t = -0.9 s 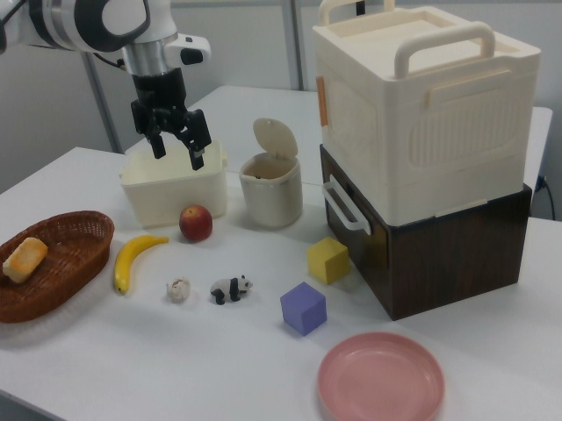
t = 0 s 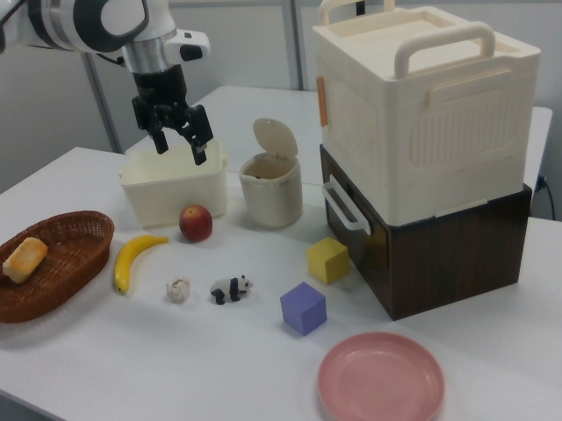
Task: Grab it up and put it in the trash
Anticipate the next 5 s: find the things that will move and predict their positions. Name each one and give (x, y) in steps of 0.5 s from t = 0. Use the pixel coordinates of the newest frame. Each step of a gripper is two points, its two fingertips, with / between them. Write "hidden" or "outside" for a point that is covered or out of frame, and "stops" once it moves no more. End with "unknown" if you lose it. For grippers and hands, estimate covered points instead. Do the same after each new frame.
crumpled white paper ball: (178, 289) (178, 289) (178, 289) (178, 289) (178, 289) (178, 289) (179, 289) (180, 289) (196, 254) (221, 198) (235, 163)
gripper: (201, 163)/(166, 154) (196, 181)/(168, 168) (191, 212)/(167, 196) (181, 235)/(157, 219) (186, 260)/(160, 248) (188, 282)/(162, 270) (193, 290)/(166, 279) (188, 290)/(179, 286) (193, 272)/(187, 269) (226, 197)/(221, 194) (246, 156)/(239, 153)

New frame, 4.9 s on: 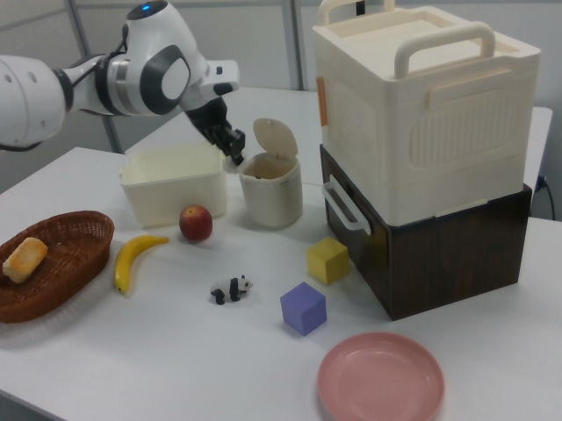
crumpled white paper ball: (233, 163) (247, 164) (260, 165) hidden hidden hidden hidden hidden hidden hidden hidden
gripper: (241, 163)/(235, 160) (266, 146)/(260, 143) (272, 158)/(264, 156) (280, 164)/(259, 158) (283, 157)/(253, 150) (265, 143)/(236, 138) (221, 162)/(193, 153) (207, 176)/(181, 165) (207, 183)/(178, 172) (211, 181)/(173, 175) (210, 181)/(172, 175)

